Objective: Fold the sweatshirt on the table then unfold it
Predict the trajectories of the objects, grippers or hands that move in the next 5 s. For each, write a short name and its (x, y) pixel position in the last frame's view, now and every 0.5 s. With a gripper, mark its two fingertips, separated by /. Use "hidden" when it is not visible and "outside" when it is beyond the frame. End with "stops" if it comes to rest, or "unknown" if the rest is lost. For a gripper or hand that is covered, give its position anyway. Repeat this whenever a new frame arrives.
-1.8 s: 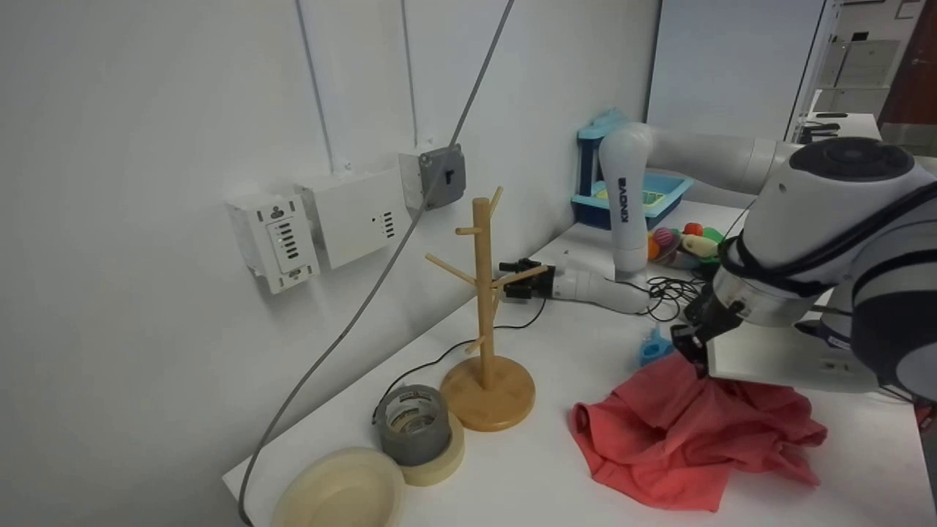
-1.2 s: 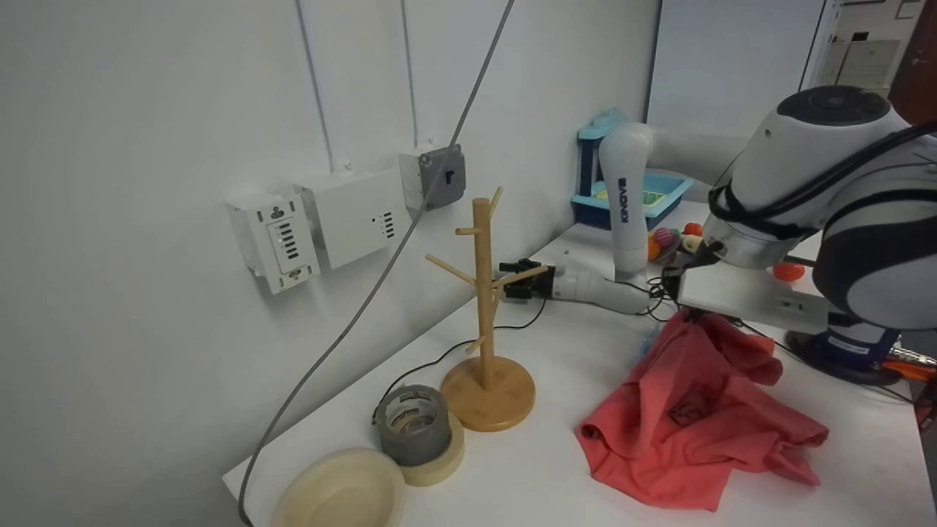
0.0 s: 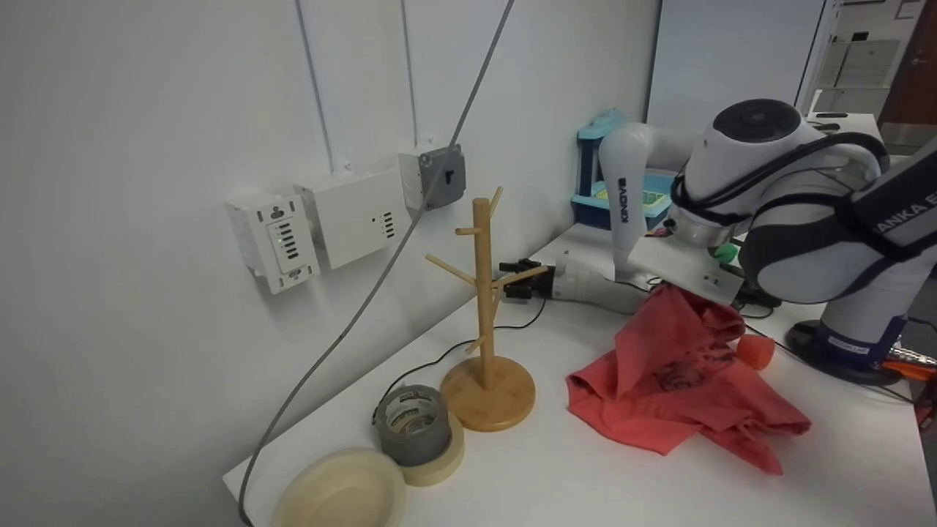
gripper: (668, 283)/(666, 282) (663, 279)/(662, 278) (679, 276)/(653, 263) (691, 289)/(641, 267) (698, 332)/(640, 315) (683, 348)/(625, 329) (677, 350)/(621, 328) (678, 367)/(620, 345) (654, 396)/(596, 372) (632, 392)/(578, 369) (619, 385)/(580, 368)

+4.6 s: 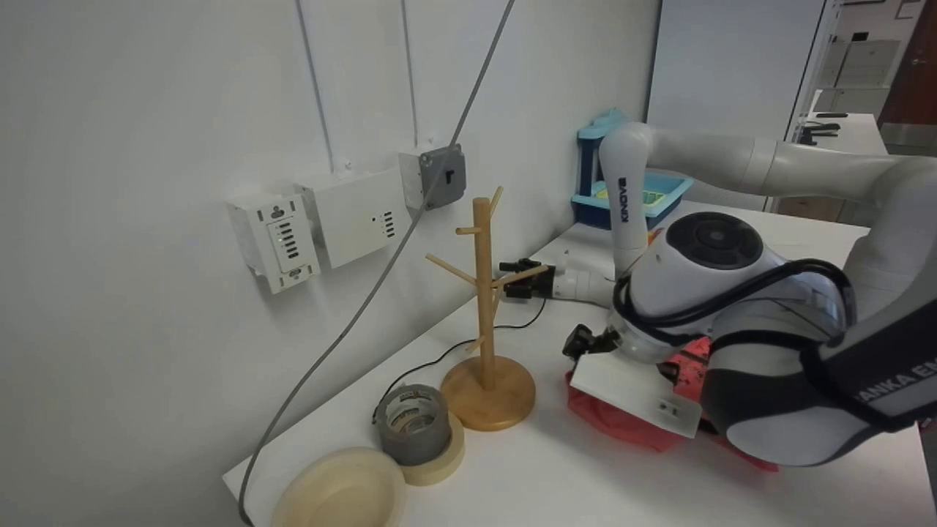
gripper: (632, 392)/(578, 369) (614, 383)/(580, 368) (585, 364)/(581, 362) (555, 333)/(554, 332) (555, 332)/(555, 332) (571, 310)/(570, 310) (598, 284)/(598, 284) (645, 268)/(644, 268) (692, 272)/(691, 271) (699, 311)/(698, 311) (702, 347)/(702, 347)

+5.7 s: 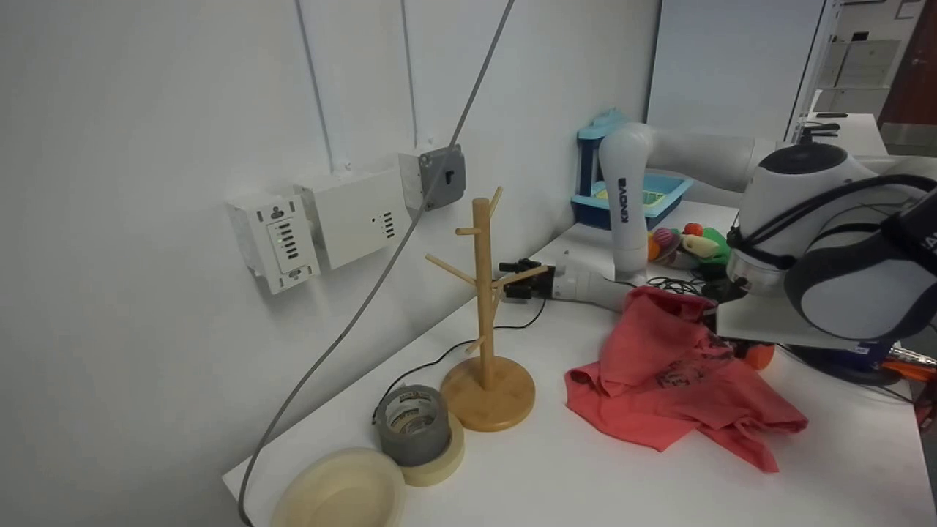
red sweatshirt: (679, 375) (679, 375) (679, 375) (679, 375) (687, 394) (702, 432) (700, 465) (693, 478) stops
gripper: (739, 353)/(739, 353) (747, 381)/(746, 381) (738, 409)/(737, 409) (738, 410)/(737, 410) (749, 432)/(749, 432) (774, 480)/(774, 480) outside outside outside (743, 489)/(720, 490) (731, 475)/(668, 480)

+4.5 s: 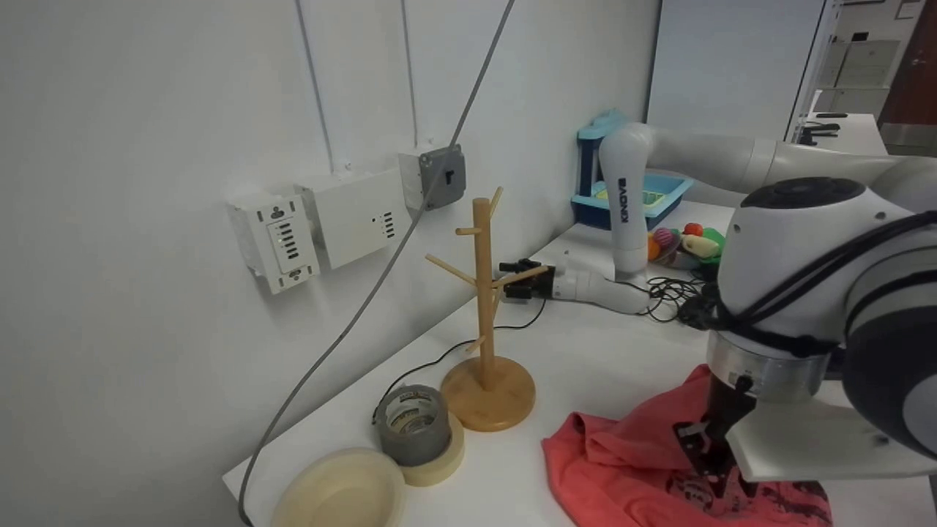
red sweatshirt: (690, 480) (690, 480) (690, 480) (690, 480) (690, 480) (690, 480) (690, 480) (690, 480) (689, 475) (683, 460) (676, 448)
gripper: (744, 488)/(717, 489) (727, 473)/(662, 479) (660, 466)/(594, 468) (630, 441)/(569, 432) (628, 436)/(568, 425) (628, 424)/(568, 414) (657, 430)/(596, 420) (649, 434)/(621, 429) (630, 418)/(628, 418) (610, 352)/(609, 352) (622, 317)/(617, 315)

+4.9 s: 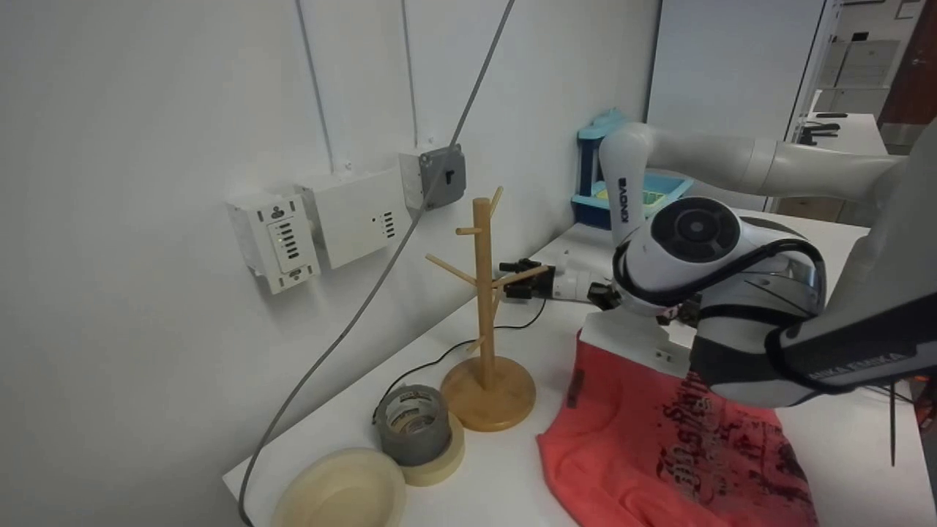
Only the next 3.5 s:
gripper: (618, 317)/(616, 317) (635, 325)/(605, 314) (659, 316)/(605, 306) (690, 298)/(630, 297) (723, 308)/(660, 312) (758, 323)/(697, 319) (775, 339)/(714, 330) (776, 340)/(715, 331)

